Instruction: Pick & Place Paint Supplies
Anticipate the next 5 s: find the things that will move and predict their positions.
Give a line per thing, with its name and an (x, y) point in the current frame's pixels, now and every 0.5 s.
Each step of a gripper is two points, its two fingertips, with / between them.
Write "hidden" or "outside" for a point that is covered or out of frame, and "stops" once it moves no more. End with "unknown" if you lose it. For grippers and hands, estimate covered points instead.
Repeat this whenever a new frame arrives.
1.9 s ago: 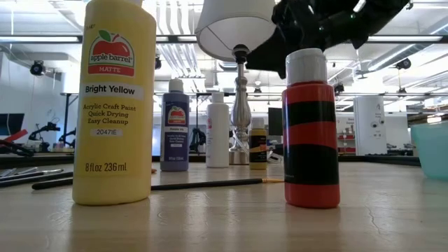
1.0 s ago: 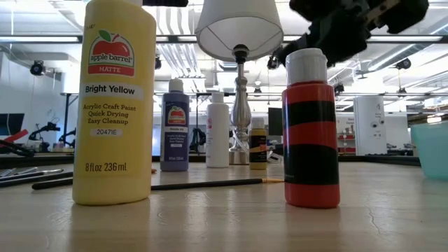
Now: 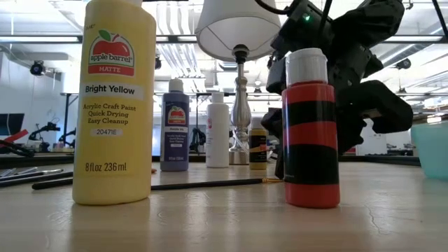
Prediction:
thin black paintbrush: (199, 185) (199, 185) (199, 185) (198, 184) (201, 183) (202, 178) (194, 164) (194, 130) (199, 112) (194, 41) (189, 19)
left gripper: outside outside outside outside outside outside (194, 1)/(189, 0) outside outside (214, 17)/(193, 0) (228, 10)/(217, 0)
right gripper: (277, 176)/(301, 181) (281, 176)/(301, 182) (281, 177)/(293, 182) (279, 178)/(286, 182) (284, 177)/(289, 181) (287, 170)/(292, 173) (284, 150)/(288, 154) (267, 114)/(272, 117) (268, 92)/(273, 95) (257, 30)/(261, 33) (250, 11)/(253, 15)

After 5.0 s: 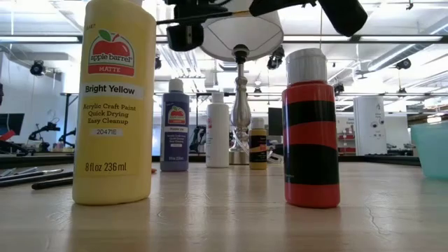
thin black paintbrush: (189, 19) hidden (174, 1) (174, 4) (174, 2) hidden hidden hidden hidden hidden hidden
left gripper: (228, 10)/(217, 0) (229, 13)/(222, 1) (231, 7)/(220, 1) (228, 6)/(224, 2) (229, 4)/(225, 1) (207, 3)/(203, 0) (186, 9)/(182, 6) (165, 17)/(162, 14) (143, 24)/(141, 22) (134, 46)/(132, 43) (126, 70)/(124, 68)
right gripper: (250, 11)/(253, 15) (246, 2)/(249, 2) (236, 4)/(239, 6) (236, 1)/(239, 4) (240, 2)/(244, 4) (275, 34)/(279, 31) (280, 47)/(286, 46) (277, 56)/(287, 58) (274, 65)/(288, 70) stops

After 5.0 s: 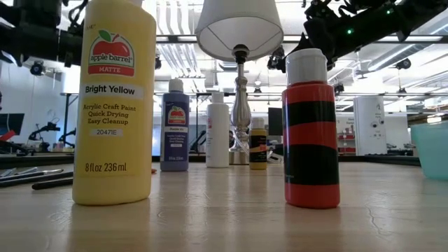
left gripper: (126, 70)/(124, 68) (125, 85)/(122, 83) (128, 92)/(122, 90) (132, 92)/(122, 88) (147, 65)/(132, 59) (165, 32)/(151, 23) (169, 22)/(157, 12) (169, 21)/(157, 11) (168, 29)/(155, 18) (169, 37)/(155, 29) (170, 46)/(155, 39)
right gripper: (275, 67)/(289, 72) (275, 68)/(289, 73) (275, 68)/(289, 73) (275, 68)/(289, 73) (275, 68)/(289, 73) (274, 67)/(287, 73) (271, 59)/(283, 69) (271, 55)/(281, 69) (269, 64)/(278, 76) (264, 80)/(270, 90) (260, 95)/(262, 104)

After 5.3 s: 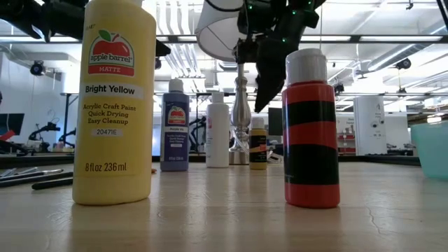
small yellow paint bottle with black stripes: (258, 144) (258, 144) (258, 144) (259, 144) (259, 144) (267, 140) hidden (371, 57) (423, 72) (444, 105) (447, 130)
right gripper: (257, 105)/(257, 112) (256, 114)/(256, 119) (257, 120)/(255, 124) (257, 121)/(256, 125) (259, 122)/(257, 126) (267, 117)/(265, 122) (296, 75)/(298, 78) (351, 36)/(356, 38) (410, 40)/(418, 43) (431, 72)/(442, 76) (438, 96)/(447, 99)

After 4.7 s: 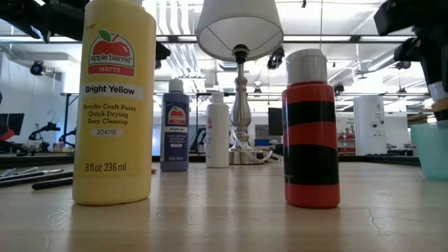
small yellow paint bottle with black stripes: (447, 120) (447, 136) hidden hidden hidden hidden hidden hidden hidden hidden hidden
left gripper: (171, 53)/(155, 48) (171, 53)/(155, 48) (171, 53)/(155, 47) (171, 52)/(155, 47) (171, 52)/(155, 46) (171, 52)/(155, 46) (171, 52)/(155, 46) (171, 55)/(155, 49) (167, 70)/(153, 67) (166, 75)/(152, 71) (165, 79)/(151, 76)
right gripper: (435, 87)/(447, 90) (440, 102)/(447, 105) (439, 100)/(447, 102) (436, 94)/(447, 94) (425, 77)/(439, 73) outside outside outside outside outside outside

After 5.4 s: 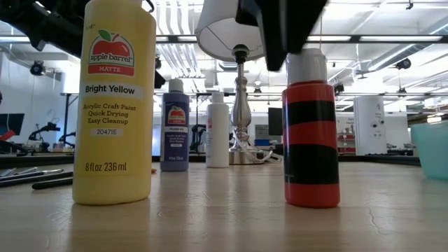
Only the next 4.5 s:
red paint bottle with black stripes: (310, 132) (307, 132) (308, 132) (332, 111) (390, 59) (447, 7) hidden hidden hidden hidden
right gripper: (274, 71)/(295, 53) (283, 84)/(309, 71) (286, 85)/(311, 74) (290, 87)/(315, 79) outside outside outside (447, 87)/(447, 80) (447, 102)/(447, 94) (447, 94)/(447, 87)

